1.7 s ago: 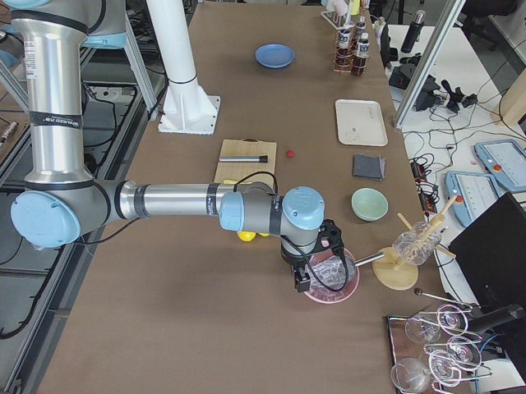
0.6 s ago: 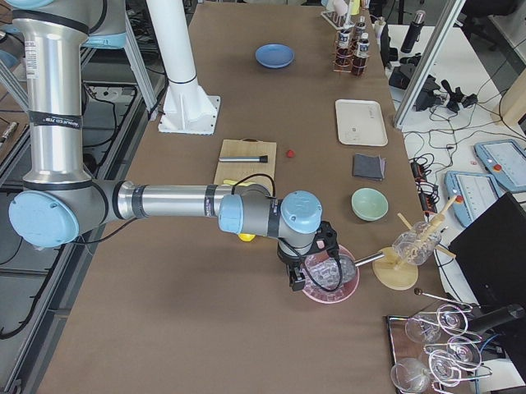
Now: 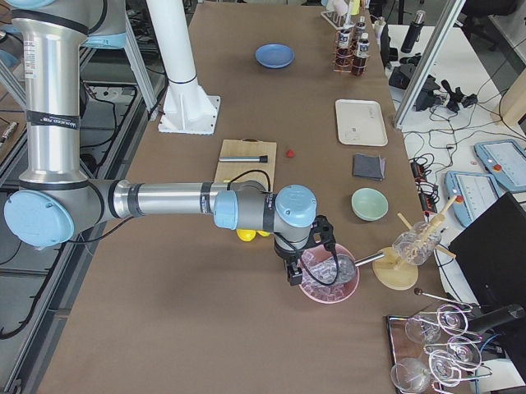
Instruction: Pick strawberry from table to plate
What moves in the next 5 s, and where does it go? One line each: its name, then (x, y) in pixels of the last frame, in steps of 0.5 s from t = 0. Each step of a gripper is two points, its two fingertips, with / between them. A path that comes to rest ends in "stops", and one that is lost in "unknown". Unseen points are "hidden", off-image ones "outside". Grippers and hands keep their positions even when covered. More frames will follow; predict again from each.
blue plate: (275, 56) (275, 56) (275, 56) (275, 56) (275, 56) (275, 56) (275, 56) (276, 56) (277, 56) (282, 64) (288, 72)
robot's left gripper: outside/(295, 1) outside/(293, 2) outside/(293, 3) outside/(293, 4) outside/(293, 5) (293, 17)/(291, 23) (286, 39)/(282, 44) (284, 45)/(281, 49) (281, 49)/(281, 49) (282, 49)/(282, 49) (285, 63)/(285, 64)
robot's right gripper: (282, 249)/(291, 278) (280, 251)/(289, 280) (281, 250)/(289, 279) (282, 249)/(290, 277) (281, 250)/(289, 278) (281, 248)/(289, 276) (280, 243)/(288, 270) (279, 241)/(288, 269) (280, 237)/(289, 265) (287, 215)/(295, 241) (296, 174)/(301, 198)

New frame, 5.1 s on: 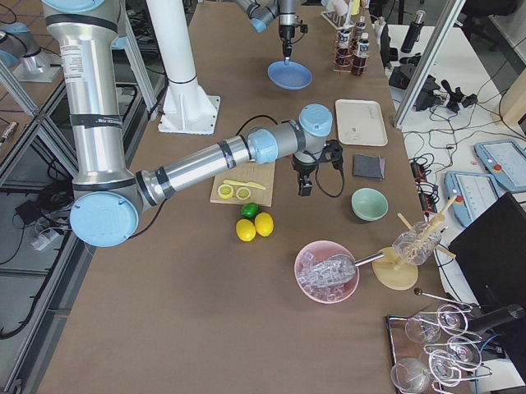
red strawberry: hidden hidden hidden (290, 154) hidden (290, 130) (286, 127) (278, 121) (270, 116) hidden hidden
blue plate: (289, 75) (282, 90) (274, 105) (270, 114) stops
robot's left gripper: (285, 71)/(286, 71) (274, 94)/(274, 95) (266, 102)/(267, 102) (266, 103)/(266, 103) (265, 102)/(266, 104) (265, 98)/(267, 102) (278, 84)/(280, 88) (289, 69)/(290, 74) (290, 67)/(291, 71) (290, 67)/(291, 71) (295, 60)/(296, 64)
robot's right gripper: (297, 165)/(302, 188) (297, 143)/(300, 163) (288, 138)/(289, 155) (287, 145)/(288, 160) (288, 150)/(289, 162) (291, 141)/(291, 146) (280, 114)/(280, 120) (270, 112)/(270, 117) (270, 113)/(270, 117) (273, 106)/(273, 119) (290, 110)/(289, 126)

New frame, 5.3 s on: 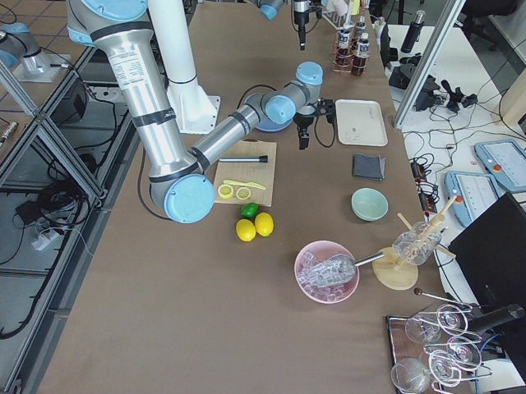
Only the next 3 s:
robot's left gripper: (301, 47)/(301, 52) (304, 14)/(303, 19) (297, 2)/(296, 8) outside/(294, 4) stops
robot's right gripper: (299, 130)/(301, 148) (305, 182)/(313, 203) (301, 236)/(312, 263) (299, 246)/(311, 274) stops

